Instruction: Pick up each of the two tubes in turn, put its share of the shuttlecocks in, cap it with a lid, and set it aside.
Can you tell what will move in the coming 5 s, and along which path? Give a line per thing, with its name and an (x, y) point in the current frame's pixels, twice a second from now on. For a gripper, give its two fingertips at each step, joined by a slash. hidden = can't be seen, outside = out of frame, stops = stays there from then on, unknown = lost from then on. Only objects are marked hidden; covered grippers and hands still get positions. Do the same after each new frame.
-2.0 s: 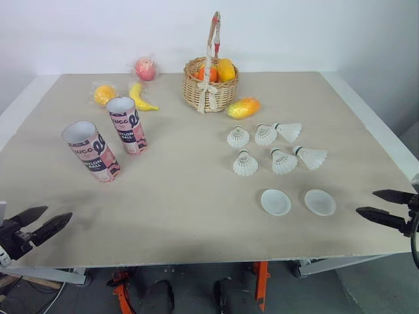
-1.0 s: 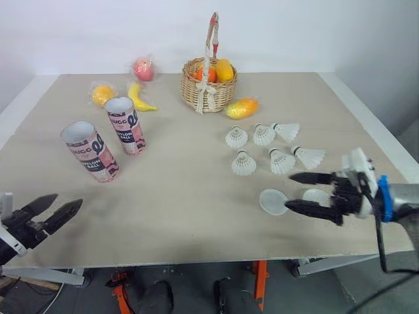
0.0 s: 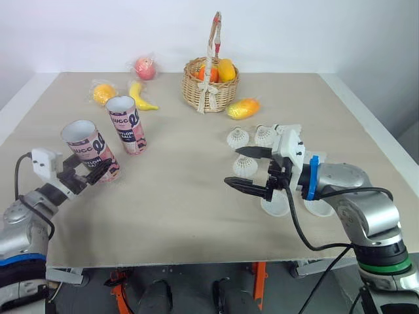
pink shuttlecock tube: (92, 152) (101, 145) (109, 138) (129, 151) (150, 168) (150, 175) (145, 178) (145, 180) stops
white shuttlecock: (245, 164) (245, 164) (245, 164) (245, 164) (245, 164) (245, 164) (245, 164) (245, 163) (242, 157) (218, 157) (182, 163)
left gripper: (85, 152)/(112, 160) (95, 148)/(120, 157) (104, 145)/(129, 154) (125, 157)/(140, 170) (143, 172)/(151, 189) (142, 179)/(148, 198) (139, 182)/(144, 201) (138, 183)/(144, 203) stops
right gripper: (234, 150)/(224, 180) (240, 153)/(229, 182) (246, 155)/(234, 184) (254, 154)/(236, 178) (252, 163)/(229, 180) (245, 169)/(221, 182) (248, 165)/(222, 175) (245, 165)/(232, 170) (241, 163)/(236, 165) (220, 160)/(218, 166) (185, 160)/(189, 173)

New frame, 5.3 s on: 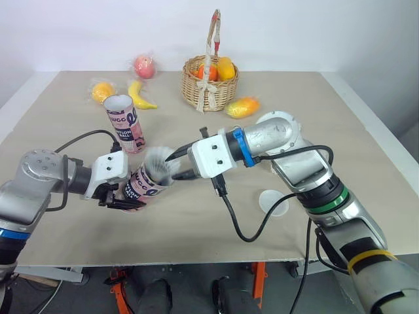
white shuttlecock: (160, 166) (156, 175) hidden hidden hidden hidden hidden hidden hidden hidden hidden
white shuttlecock: hidden hidden hidden hidden hidden (206, 130) (188, 151) (164, 173) (163, 176) stops
right gripper: (165, 160)/(172, 177) (188, 117)/(184, 149) (212, 125)/(198, 143) (236, 133)/(211, 137) (235, 135)/(221, 137) (222, 137)/(218, 140) (201, 157)/(199, 160) (186, 154)/(189, 174) (263, 155)/(245, 166) (285, 159)/(262, 165) (282, 161)/(264, 166)

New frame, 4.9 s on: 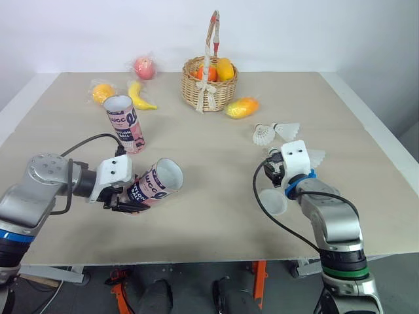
pink shuttlecock tube: (154, 185) (154, 185) (156, 185) (157, 185) (162, 178) (166, 172) (164, 179) (164, 179) (175, 175) (188, 173) (199, 176)
white shuttlecock: (283, 162) (279, 159) (235, 139) (189, 160) (179, 163) (178, 160) (178, 166) hidden (192, 161) (197, 162) (206, 163)
left gripper: (145, 188)/(151, 207) (146, 188)/(151, 207) (147, 187)/(152, 207) (148, 187)/(153, 207) (154, 180)/(160, 200) (159, 173)/(166, 195) (158, 179)/(164, 201) (158, 179)/(164, 201) (167, 175)/(174, 198) (180, 173)/(190, 196) (193, 176)/(204, 197)
right gripper: (287, 162)/(265, 167) (277, 163)/(270, 165) (236, 148)/(233, 151) (194, 167)/(193, 170) (194, 157)/(194, 165) (198, 147)/(199, 157) (177, 171)/(179, 174) (166, 177)/(168, 179) (212, 163)/(213, 166) (248, 162)/(249, 166) (258, 174)/(258, 178)

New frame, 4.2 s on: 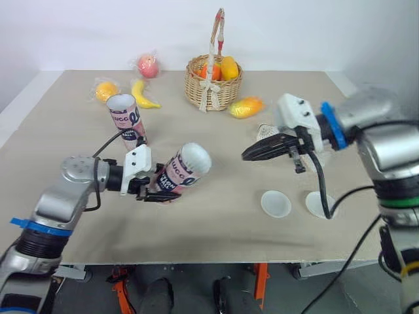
pink shuttlecock tube: (181, 172) (192, 174) (204, 177) (215, 179) (213, 181) (210, 181) (209, 181) stops
white shuttlecock: (192, 161) (201, 162) (209, 163) (217, 164) (215, 167) (211, 168) hidden hidden hidden hidden hidden
round white plastic lid: (275, 202) (275, 203) (275, 203) (274, 204) (271, 171) (225, 156) (210, 162) (212, 166) (208, 166) stops
left gripper: (173, 172)/(181, 195) (185, 174)/(196, 196) (198, 177)/(210, 198) (211, 179)/(225, 199) (209, 181)/(222, 201) (208, 181)/(221, 202) (206, 181)/(219, 202) stops
right gripper: (242, 155)/(243, 158) (252, 167)/(252, 171) (262, 178)/(262, 183) (272, 190)/(272, 195) (269, 154)/(268, 158) (219, 136)/(220, 141) (203, 147)/(205, 151) (203, 152)/(205, 156) (198, 153)/(200, 157) (203, 129)/(209, 150) (205, 115)/(214, 146)

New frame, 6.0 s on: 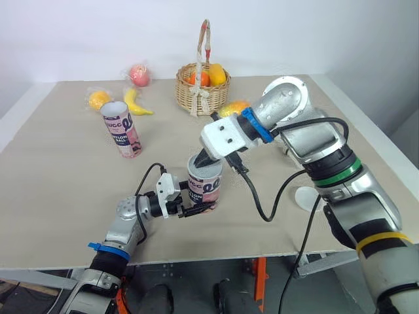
pink shuttlecock tube: (204, 184) (202, 184) (206, 181) (208, 184) (208, 186) (190, 188) (181, 193) (179, 194) (172, 197) (167, 197) (201, 164)
round white plastic lid: (205, 166) (202, 166) (207, 165) (208, 167) (209, 168) (189, 171) (179, 177) (177, 178) (169, 181) (163, 178) (201, 144)
left gripper: (202, 183)/(215, 203) (200, 183)/(213, 203) (204, 181)/(215, 207) (177, 190)/(185, 219) (168, 176)/(174, 209) (156, 170)/(161, 204) (151, 178)/(156, 210) (149, 187)/(154, 219) (149, 191)/(153, 223) stops
right gripper: (194, 164)/(196, 167) (192, 158)/(194, 163) (251, 139)/(251, 166) (245, 164)/(244, 190) (227, 179)/(225, 203) (202, 184)/(200, 208) (196, 193)/(195, 218) (194, 191)/(194, 220) (180, 190)/(179, 222) (172, 194)/(169, 218) (203, 168)/(197, 184)

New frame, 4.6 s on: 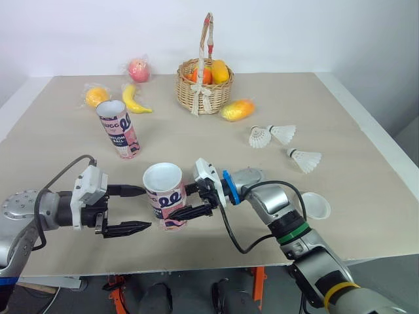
pink shuttlecock tube: (166, 196) (210, 156) (371, 89) (374, 115) (378, 141) (372, 139) (373, 139) (365, 139) (369, 141) stops
round white plastic lid: (162, 177) (211, 135) (383, 60) (391, 89) (399, 118) (393, 119) (394, 120) (385, 120) (391, 123) (394, 124) (394, 124)
left gripper: (148, 191)/(152, 224) (151, 191)/(155, 224) (179, 162)/(186, 194) (200, 151)/(207, 182) (221, 139)/(228, 169) (221, 139)/(228, 170) (209, 143)/(216, 171) (149, 152)/(170, 166) (113, 154)/(139, 159) (105, 145)/(131, 148) (115, 135)/(140, 141)
right gripper: (170, 195)/(167, 217) (211, 161)/(205, 176) (371, 97)/(350, 106) (373, 121)/(352, 129) (376, 145)/(355, 151) (369, 158)/(340, 156) (372, 178)/(344, 177) (279, 153)/(262, 171) (245, 148)/(231, 171) (237, 147)/(222, 171) (237, 147)/(222, 172)

